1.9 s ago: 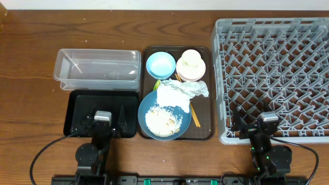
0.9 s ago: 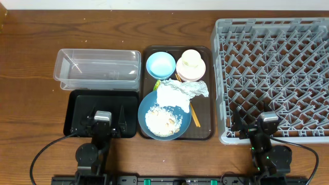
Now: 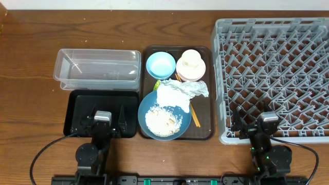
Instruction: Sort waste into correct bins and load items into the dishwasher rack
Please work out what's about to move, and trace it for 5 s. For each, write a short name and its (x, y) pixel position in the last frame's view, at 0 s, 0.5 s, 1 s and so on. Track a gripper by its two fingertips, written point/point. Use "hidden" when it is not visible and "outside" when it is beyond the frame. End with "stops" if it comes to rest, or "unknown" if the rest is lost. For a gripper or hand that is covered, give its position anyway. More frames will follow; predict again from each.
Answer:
robot's left gripper: (96, 104)/(122, 106) (96, 104)/(122, 106) (100, 103)/(126, 109) (123, 85)/(146, 89) (150, 81)/(162, 79) (171, 101)/(174, 102) (162, 96)/(176, 98) (165, 97)/(177, 100) (166, 96)/(176, 98) (169, 97)/(172, 97) (171, 91)/(172, 91)

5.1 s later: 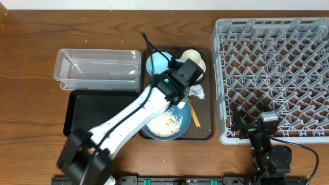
crumpled white napkin: (180, 94) (182, 92) (182, 92) (182, 92) (182, 92) (182, 92) (183, 92) (184, 93) (188, 94) (193, 97) (194, 97)
robot's left gripper: (172, 88)/(172, 88) (183, 89)/(183, 89) (180, 88)/(195, 90) (181, 90)/(197, 92) (184, 89)/(199, 91) (185, 89)/(199, 91) (186, 89)/(199, 91) (187, 90)/(199, 91) (188, 90)/(200, 91) (194, 96)/(206, 97) (196, 97)/(206, 98)

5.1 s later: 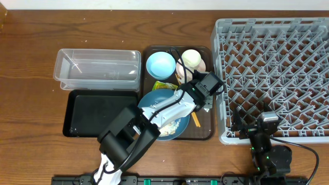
crumpled white napkin: (194, 97) (196, 97) (192, 97) (155, 79) (114, 70) (109, 70) stops
robot's left gripper: (196, 97)/(206, 98) (200, 99)/(200, 99) (205, 85)/(206, 85) (162, 52)/(163, 52) (111, 46)/(112, 46) (106, 61)/(107, 61) (103, 64)/(110, 60) (103, 64)/(116, 58) (135, 96)/(146, 94) (170, 106)/(184, 108) (181, 106)/(193, 110)

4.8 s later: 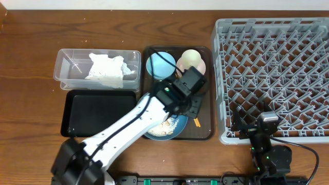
dark blue plate: (161, 115) (161, 115) (161, 115) (161, 115) (161, 112) (162, 110) (164, 110) (161, 110) (159, 107) (135, 97) (118, 91)
white rice leftovers: (158, 120) (158, 120) (158, 120) (158, 120) (158, 117) (161, 115) (162, 115) (157, 116) (155, 112) (132, 106) (115, 103)
robot's left gripper: (184, 104)/(196, 108) (181, 110)/(191, 113) (183, 117)/(192, 120) (185, 117)/(190, 118) (186, 118)/(186, 118) (186, 116)/(186, 116) (187, 115)/(187, 115) (183, 116)/(184, 116) (187, 114)/(188, 115) (166, 98)/(167, 98) (132, 85)/(133, 84)

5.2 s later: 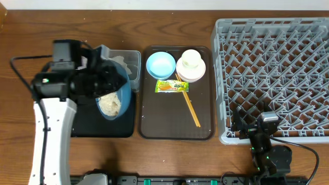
dark blue plate: (113, 90) (109, 88) (102, 90) (95, 88) (90, 86) (90, 86) (90, 86) (95, 87) (116, 94) (138, 103) (161, 106)
white rice leftovers: (109, 102) (105, 101) (98, 107) (96, 112) stops
robot's left gripper: (124, 81)/(125, 81) (114, 80)/(114, 80) (101, 82)/(101, 82) (89, 82)/(89, 81) (84, 81)/(84, 81) (84, 81)/(84, 81) (83, 80)/(83, 80) (86, 80)/(86, 80) (118, 90)/(118, 89) (147, 102)/(147, 102) (186, 109)/(187, 109)

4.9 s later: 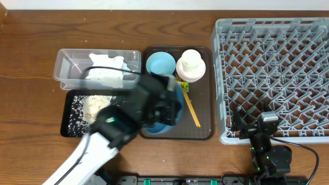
dark blue plate: (159, 104) (167, 112) (171, 115) (170, 114) (170, 112) (169, 112) (169, 113) (168, 114) (168, 114) (168, 114) (172, 112)
robot's left gripper: (181, 106)/(181, 106) (190, 115)/(190, 115) (196, 120)/(196, 120) (193, 121)/(194, 121) (188, 120)/(196, 122) (145, 92)/(155, 90) (70, 103)/(83, 88) (57, 112)/(70, 90) stops
robot's right gripper: (235, 107)/(262, 104) (235, 107)/(262, 104) (235, 107)/(262, 104) (235, 107)/(262, 104) (235, 107)/(262, 104) (235, 107)/(262, 104) (233, 106)/(260, 101) (217, 91)/(241, 84) (153, 107)/(167, 96) (145, 124)/(150, 118) (147, 128)/(149, 126)

